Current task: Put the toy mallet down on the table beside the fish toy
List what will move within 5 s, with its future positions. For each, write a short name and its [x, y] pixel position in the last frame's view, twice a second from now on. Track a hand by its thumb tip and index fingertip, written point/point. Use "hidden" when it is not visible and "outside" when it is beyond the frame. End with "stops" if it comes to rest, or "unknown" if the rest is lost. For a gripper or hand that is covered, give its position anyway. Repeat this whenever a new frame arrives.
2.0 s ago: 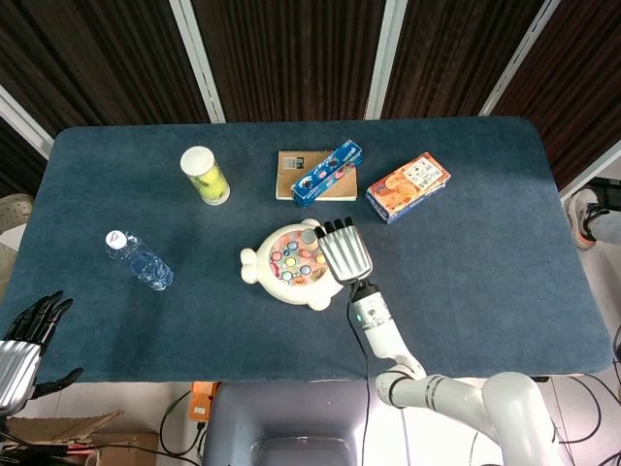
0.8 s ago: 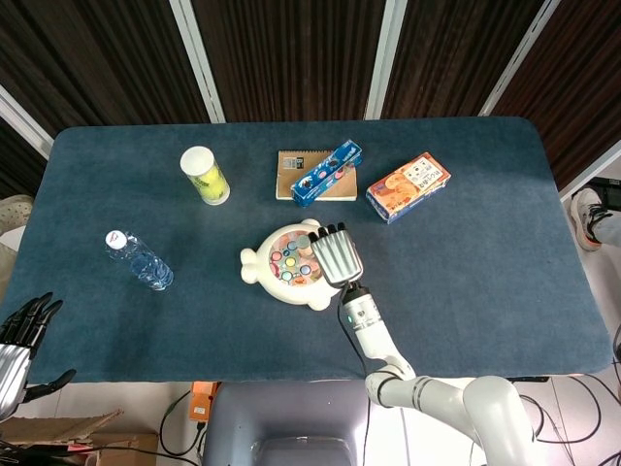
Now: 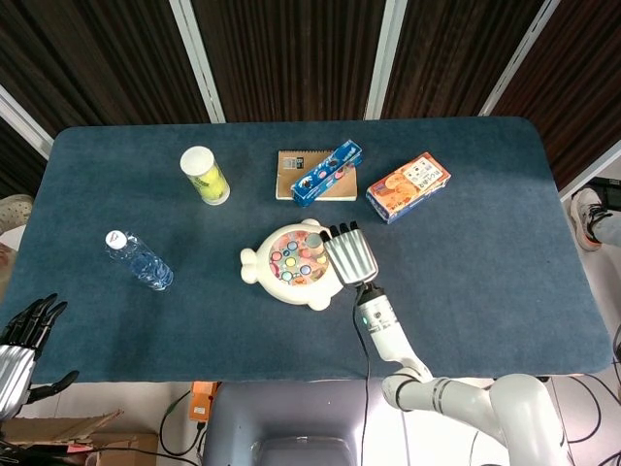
peach toy mallet: [325, 245] [328, 249] [338, 243] [394, 249] [418, 264] [419, 268] [421, 269] [423, 269] [426, 270] [431, 278] [427, 287]
right robot hand: [328, 248]/[323, 235] [331, 252]/[326, 239] [343, 246]/[339, 233] [398, 254]/[398, 239] [420, 270]/[422, 254] [420, 273]/[424, 258] [421, 274]/[426, 258] [424, 274]/[428, 258] [427, 276]/[430, 258] [431, 283]/[429, 256] [434, 287]/[430, 254]

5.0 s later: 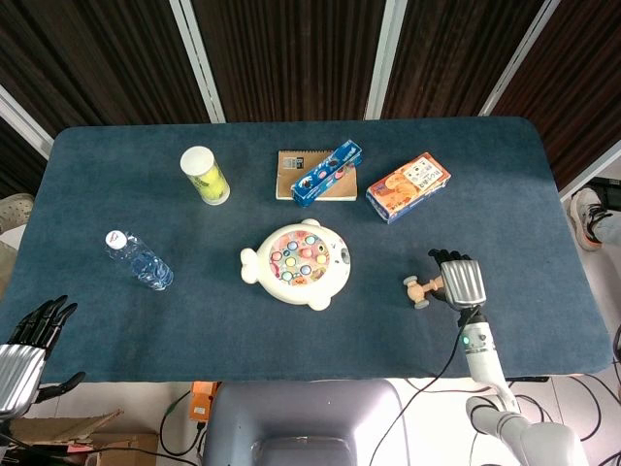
peach toy mallet: [427, 287] [425, 288] [424, 288] [427, 287] [427, 282] [430, 280] [431, 279] [432, 270] [437, 263] stops
right robot hand: [434, 287]/[430, 253] [432, 287]/[428, 253] [429, 289]/[425, 266] [432, 289]/[435, 275] [429, 285]/[437, 273] [432, 284]/[439, 272] [433, 284]/[439, 267] [433, 278]/[439, 253] [436, 270]/[444, 239] [437, 265]/[448, 231] [441, 266]/[453, 229]

